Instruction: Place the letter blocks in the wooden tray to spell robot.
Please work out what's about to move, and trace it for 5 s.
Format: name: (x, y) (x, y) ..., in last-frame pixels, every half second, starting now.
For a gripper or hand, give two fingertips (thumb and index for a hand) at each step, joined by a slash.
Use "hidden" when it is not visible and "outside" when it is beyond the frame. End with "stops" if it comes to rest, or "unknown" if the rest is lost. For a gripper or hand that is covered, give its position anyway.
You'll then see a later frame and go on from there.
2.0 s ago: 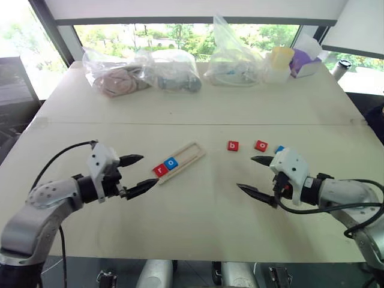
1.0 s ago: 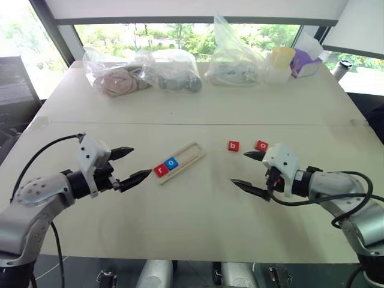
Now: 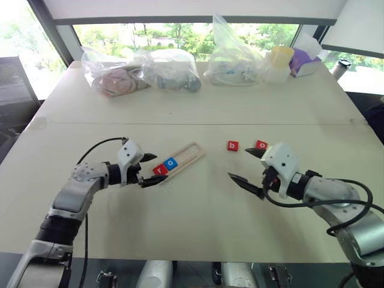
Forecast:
wooden tray: (178, 163) (177, 164) (177, 165) (184, 173) (204, 193) (212, 201) (213, 203) (211, 203) (196, 203) stops
red letter r block: (160, 170) (160, 171) (159, 171) (164, 178) (181, 193) (188, 199) (189, 200) (187, 201) (172, 202) stops
blue letter o block: (170, 164) (170, 164) (169, 165) (176, 173) (194, 191) (202, 198) (202, 200) (201, 200) (186, 200) stops
red letter b block: (233, 146) (231, 146) (230, 147) (230, 147) (232, 147) (233, 148) (233, 148) (230, 148) (214, 146) stops
red letter o block: (261, 146) (259, 146) (258, 146) (257, 146) (260, 148) (261, 148) (260, 148) (258, 147) (240, 144) hidden hidden
smartphone: hidden hidden (382, 103) (382, 102) hidden hidden hidden (382, 105) (367, 101) (370, 103) (368, 108)
left gripper: (158, 157)/(169, 176) (158, 161)/(169, 179) (157, 163)/(168, 180) (164, 169)/(173, 187) (184, 183)/(187, 206) (192, 188)/(192, 214) (192, 188)/(193, 215) (191, 187)/(191, 216) (142, 189)/(143, 217) (155, 143)/(166, 170) (157, 143)/(169, 169)
right gripper: (244, 149)/(227, 173) (246, 151)/(229, 174) (247, 151)/(229, 174) (250, 150)/(231, 172) (254, 148)/(235, 170) (254, 146)/(236, 170) (252, 147)/(234, 171) (251, 148)/(233, 172) (240, 142)/(224, 164) (233, 137)/(210, 146) (229, 140)/(205, 145)
human hand: outside outside outside outside outside outside outside outside (368, 97)/(359, 108) (371, 98)/(362, 109) (369, 103)/(369, 117)

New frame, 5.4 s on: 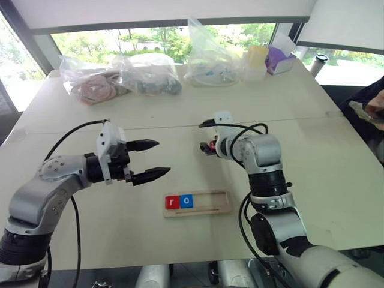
wooden tray: (197, 203) (197, 203) (198, 203) (199, 203) (201, 202) (202, 202) (202, 202) (205, 203) stops
red letter r block: (172, 202) (172, 202) (174, 202) (175, 201) (176, 201) (176, 200) (176, 200) (180, 201) stops
blue letter o block: (186, 201) (186, 201) (187, 201) (189, 201) (190, 200) (191, 200) (191, 200) (194, 201) stops
red letter b block: (214, 146) (214, 146) hidden hidden hidden (266, 192) (268, 197) (274, 202) (272, 197) stops
smartphone: (367, 113) (366, 114) (365, 112) (366, 112) (367, 112) (369, 112) (371, 112) (379, 107) (375, 102) (376, 105) (375, 106)
left gripper: (160, 143)/(171, 168) (161, 143)/(174, 168) (163, 142)/(177, 166) (165, 143)/(177, 168) (166, 145)/(177, 169) (167, 146)/(178, 171) (167, 145)/(178, 169) (171, 142)/(181, 166) (171, 141)/(181, 164) (171, 141)/(181, 164) (169, 152)/(176, 178)
right gripper: (226, 143)/(201, 145) (221, 145)/(205, 145) (226, 143)/(213, 143) (240, 155)/(227, 157) (255, 172)/(243, 174) (269, 188)/(259, 191) (276, 188)/(256, 194) (280, 147)/(263, 170) (283, 175)/(280, 205) (275, 182)/(269, 210) (270, 189)/(267, 205)
human hand: (367, 107)/(375, 124) (369, 103)/(373, 127) (369, 103)/(370, 125) (370, 104)/(372, 125) (373, 104)/(375, 125) (376, 105)/(377, 126) (376, 105)/(378, 114) (383, 108)/(380, 116) (381, 101)/(371, 110) stops

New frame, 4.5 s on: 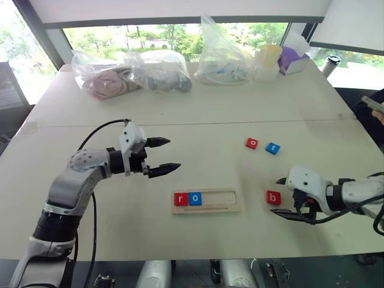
red letter b block: (274, 197) (271, 197) (250, 191) (220, 194) (207, 196) (206, 196) (205, 196) stops
red letter o block: (252, 143) (251, 143) (249, 142) (248, 142) (247, 142) (247, 142) (246, 141) hidden hidden hidden (252, 136)
smartphone: (376, 105) (375, 106) (372, 104) (370, 105) (370, 103) (370, 103) (369, 103) (369, 104) (370, 104) (367, 101) (368, 99)
left gripper: (171, 141)/(181, 164) (169, 152)/(176, 178) (169, 155)/(173, 184) (169, 156)/(173, 186) (167, 158)/(173, 187) (167, 157)/(173, 185) (167, 156)/(174, 184) (168, 154)/(176, 182) (169, 153)/(177, 180) (170, 151)/(178, 179) (172, 151)/(180, 179)
right gripper: (275, 182)/(269, 210) (270, 189)/(267, 205) (247, 184)/(247, 198) (217, 187)/(219, 201) (205, 188)/(208, 203) (203, 188)/(206, 203) (201, 167)/(202, 194) (235, 145)/(220, 159) (253, 138)/(230, 140) (250, 138)/(235, 138) (256, 134)/(242, 137)
human hand: (382, 104)/(373, 113) (379, 104)/(370, 112) (376, 102)/(367, 111) (373, 102)/(365, 111) (373, 100)/(361, 111) (372, 100)/(362, 110) (371, 100)/(361, 109) (371, 100)/(362, 109) (371, 100)/(362, 110) (368, 94)/(358, 107) (370, 95)/(359, 106)

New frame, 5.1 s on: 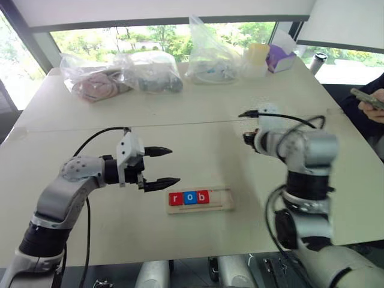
red letter o block: (252, 136) (278, 181) (269, 189) (270, 192) (273, 194) (270, 193) (270, 192) (267, 190) (232, 188) (223, 193) (219, 194)
blue letter t block: hidden (263, 145) (265, 145) (269, 147) (272, 148) (269, 146) stops
smartphone: (368, 99) (370, 105) (371, 106) (376, 106) (378, 110) (375, 110) (376, 109) (376, 107) (372, 110) (371, 108) (372, 107)
right gripper: (257, 133)/(244, 136) (284, 178)/(273, 185) (275, 186)/(262, 192) (273, 184)/(261, 196) (273, 175)/(264, 202) (274, 180)/(273, 208) (269, 183)/(267, 207) (267, 184)/(265, 197) (231, 181)/(231, 196) (222, 186)/(222, 201) (219, 187)/(219, 202)
human hand: (371, 95)/(359, 106) (374, 97)/(377, 119) (372, 102)/(362, 111) (379, 103)/(368, 113) (382, 108)/(373, 116) (376, 106)/(367, 115) (378, 105)/(368, 114) (377, 101)/(368, 111) (377, 103)/(371, 118) (375, 102)/(368, 115) (374, 101)/(365, 111)

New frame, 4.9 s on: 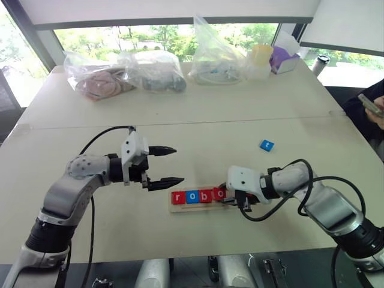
blue letter t block: (267, 145) (268, 145) (268, 145) (268, 145) (268, 145) hidden hidden hidden hidden (266, 170) (267, 185)
smartphone: (372, 106) (371, 109) (372, 105) (372, 105) (373, 105) (375, 105) (374, 104) (373, 103) (370, 102) (368, 99) (367, 116)
right gripper: (219, 187)/(220, 201) (217, 188)/(219, 204) (215, 181)/(216, 210) (214, 176)/(213, 206) (214, 173)/(211, 202) (233, 165)/(228, 187) (257, 151)/(242, 161) (270, 141)/(250, 143) (263, 137)/(250, 136) (272, 168)/(260, 175) (272, 183)/(261, 189)
human hand: (374, 101)/(366, 111) (371, 104)/(363, 113) (372, 95)/(360, 113) (372, 95)/(358, 114) (374, 95)/(358, 114) (376, 94)/(359, 113) (374, 93)/(358, 112) (372, 93)/(356, 111) (368, 91)/(353, 109) (356, 92)/(352, 110) (367, 94)/(371, 128)

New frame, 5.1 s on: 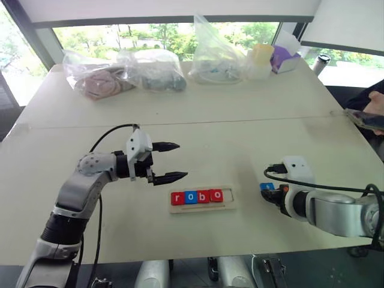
blue letter t block: (267, 188) (262, 191) (268, 193) (265, 192) (265, 191) (254, 193) (238, 194) (231, 194) (228, 194) stops
smartphone: (367, 119) (361, 116) (372, 111) (368, 110) (367, 109) (368, 108) (368, 106) (371, 102) (375, 98) stops
left gripper: (180, 146)/(188, 173) (180, 146)/(188, 173) (180, 143)/(189, 170) (180, 146)/(188, 174) (179, 150)/(186, 177) (179, 153)/(185, 182) (176, 157)/(181, 187) (176, 155)/(181, 185) (177, 153)/(183, 183) stops
right gripper: (272, 185)/(261, 192) (271, 156)/(247, 171) (272, 182)/(273, 213) (270, 183)/(271, 211) (264, 182)/(264, 207) (252, 186)/(253, 201) (237, 186)/(238, 202) (230, 187)/(232, 202) (226, 186)/(229, 201) stops
human hand: (370, 95)/(374, 131) (359, 106)/(372, 131) (377, 107)/(368, 116) (371, 106)/(363, 114) (370, 106)/(361, 114) (370, 104)/(359, 113) (370, 101)/(356, 112) (372, 97)/(358, 111) (372, 93)/(361, 110) stops

